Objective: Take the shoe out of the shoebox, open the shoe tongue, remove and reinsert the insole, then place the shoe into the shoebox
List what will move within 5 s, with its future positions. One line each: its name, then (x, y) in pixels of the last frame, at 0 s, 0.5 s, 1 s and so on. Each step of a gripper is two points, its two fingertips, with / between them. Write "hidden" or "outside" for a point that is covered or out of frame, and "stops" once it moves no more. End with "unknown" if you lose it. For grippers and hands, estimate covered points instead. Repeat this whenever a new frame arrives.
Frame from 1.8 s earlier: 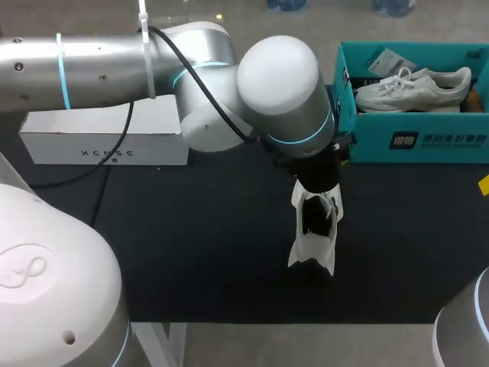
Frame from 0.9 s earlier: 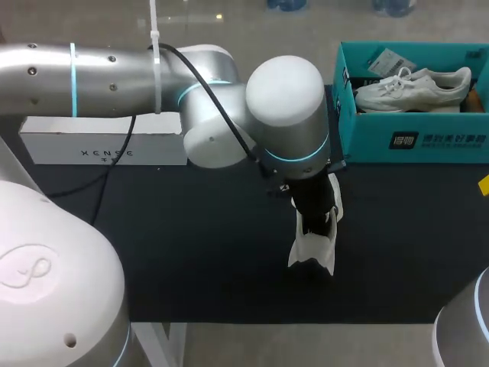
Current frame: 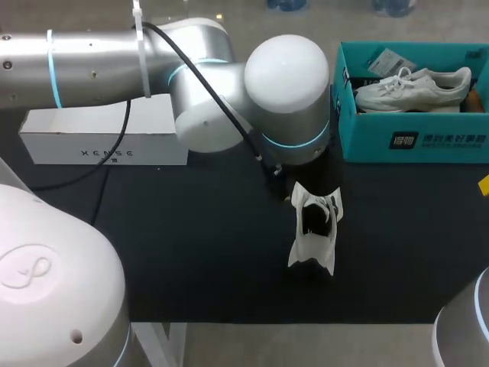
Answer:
white sneaker with black logo: (316, 219) (316, 219) (316, 219) (316, 219) (316, 219) (316, 219) (317, 217) (308, 188) (288, 146) (272, 125) (266, 118)
robot's left gripper: (317, 166)/(288, 195) (296, 187)/(277, 216) (294, 207)/(285, 240) (311, 222)/(301, 254) (319, 229)/(312, 260) (315, 238)/(311, 258) (315, 250)/(314, 253) (300, 221)/(299, 224) (269, 173)/(267, 175) (259, 154)/(258, 156) (263, 151)/(262, 154)

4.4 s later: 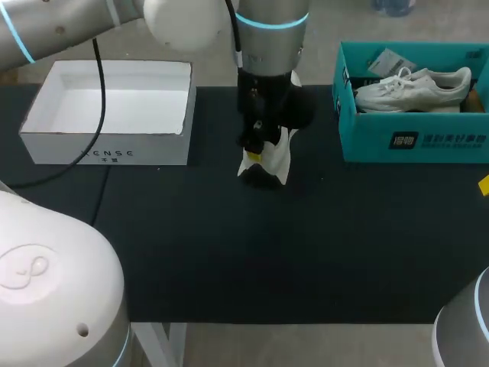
white sneaker with black logo: (273, 127) (267, 119) (261, 112) (233, 114) (194, 112) (160, 92) (148, 85) (134, 88) (101, 82) (94, 80) (104, 89)
robot's left gripper: (257, 157)/(256, 159) (264, 151)/(263, 154) (255, 148)/(254, 151) (198, 134)/(195, 136) (124, 107)/(120, 108) (79, 81)/(75, 81) (82, 80)/(79, 80) (70, 72)/(67, 72) (35, 70)/(31, 70) (27, 78)/(24, 78) (37, 74)/(34, 73)

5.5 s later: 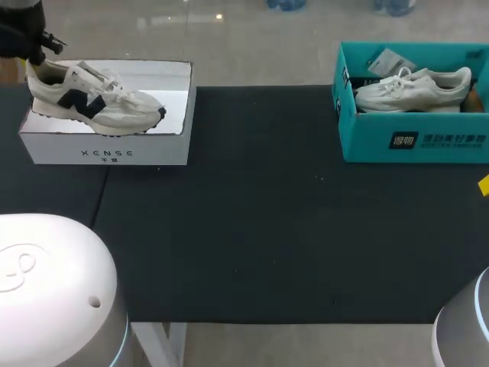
white sneaker with black logo: (95, 99) (99, 96) (106, 101) (113, 106) (113, 114) (113, 123) (112, 129) stops
robot's left gripper: (35, 69)/(32, 68) (39, 73)/(36, 72) (53, 74)/(50, 74) (56, 88)/(53, 87) (59, 99)/(57, 99) (59, 115)/(57, 114) (62, 119)/(48, 115) (86, 96)/(50, 89) (105, 98)/(66, 91) stops
robot's right gripper: (482, 193)/outside (482, 193)/outside (482, 193)/outside (482, 193)/outside (482, 193)/outside (482, 193)/outside (482, 193)/outside (482, 193)/outside (482, 193)/outside (487, 180)/outside outside

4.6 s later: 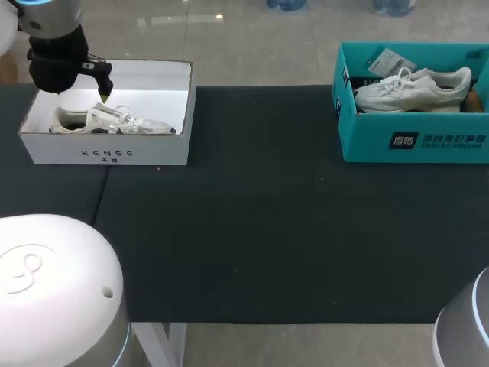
robot's right gripper: outside outside outside outside outside (483, 74)/outside (453, 70)/(487, 69) (450, 74)/(485, 72) (452, 73)/(485, 72) (449, 77)/(482, 76) (449, 80)/(481, 80)

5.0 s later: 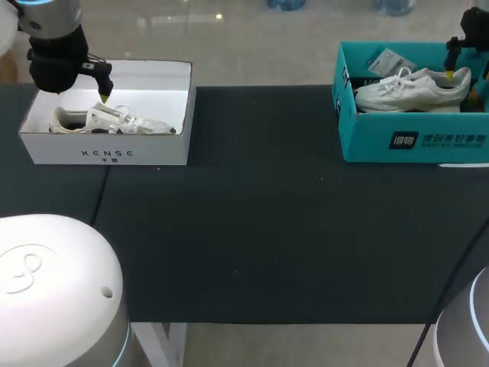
white sneaker with black insole: (415, 94) (415, 94) (416, 91) (418, 88) (429, 65) (448, 24) (459, 5) (461, 2) (431, 25) (392, 54) (358, 90)
robot's right gripper: (449, 80)/(481, 80) (452, 82)/(474, 82) (462, 82)/(468, 82) (467, 79)/(470, 79) (483, 51)/(486, 51) outside outside outside outside (455, 34)/(459, 35) (427, 70)/(431, 70)

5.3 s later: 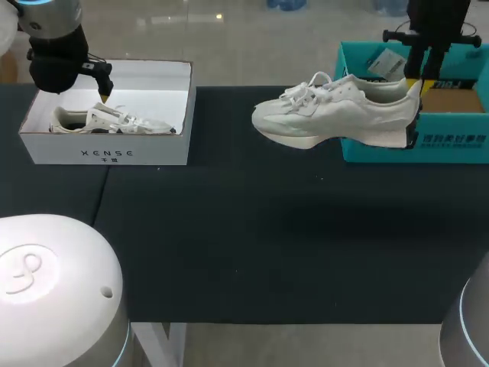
white sneaker with black insole: (338, 113) (323, 129) (321, 134) (310, 166) (299, 197) (292, 219) (291, 230) stops
robot's right gripper: (411, 96)/(415, 97) (397, 116)/(401, 117) (397, 117)/(401, 118) (383, 160)/(387, 161) (367, 194)/(371, 195) (358, 216)/(362, 217) (355, 223)/(359, 223) (344, 215)/(358, 217) (332, 189)/(370, 190) (336, 207)/(365, 192) (348, 219)/(363, 188)

